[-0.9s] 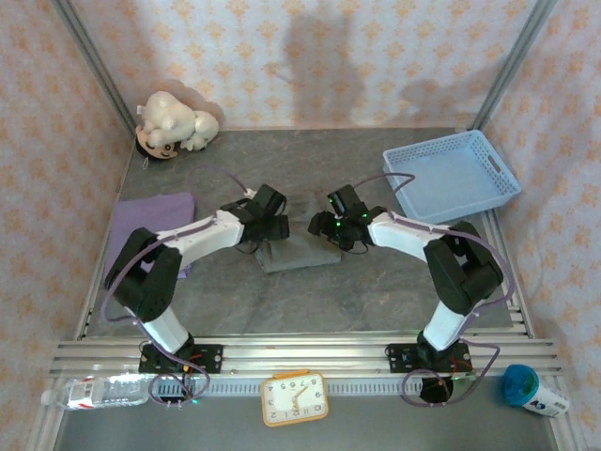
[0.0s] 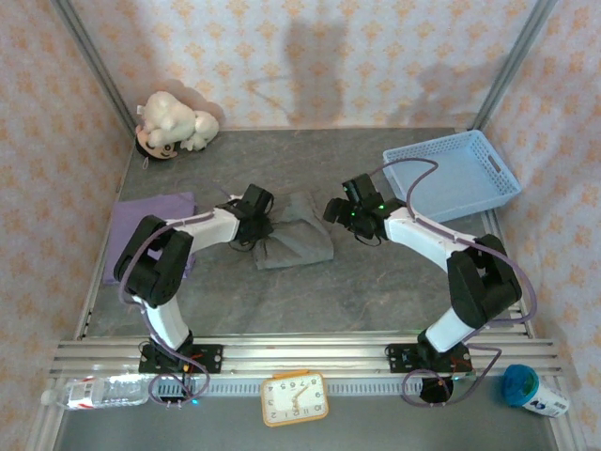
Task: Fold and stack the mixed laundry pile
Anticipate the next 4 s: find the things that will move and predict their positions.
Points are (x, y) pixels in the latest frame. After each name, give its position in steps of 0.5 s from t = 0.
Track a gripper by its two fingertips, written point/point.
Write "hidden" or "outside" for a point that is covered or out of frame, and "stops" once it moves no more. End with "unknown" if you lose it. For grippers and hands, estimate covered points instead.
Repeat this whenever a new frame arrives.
folded grey garment: (293, 233) (267, 230) (222, 235) (182, 238) (166, 239) stops
robot's left gripper: (258, 231)/(260, 230) (242, 210)/(242, 210) (205, 202)/(205, 202) (163, 204)/(163, 204) (100, 194)/(136, 200) (135, 198)/(173, 193) (171, 216)/(204, 213) (175, 215)/(208, 210) (179, 211)/(212, 207)
robot's right gripper: (331, 214)/(357, 224) (334, 211)/(359, 221) (335, 209)/(360, 218) (333, 204)/(358, 212) (335, 205)/(360, 213) (398, 192)/(425, 201) (415, 196)/(442, 205) (410, 199)/(441, 208) (410, 199)/(441, 208)

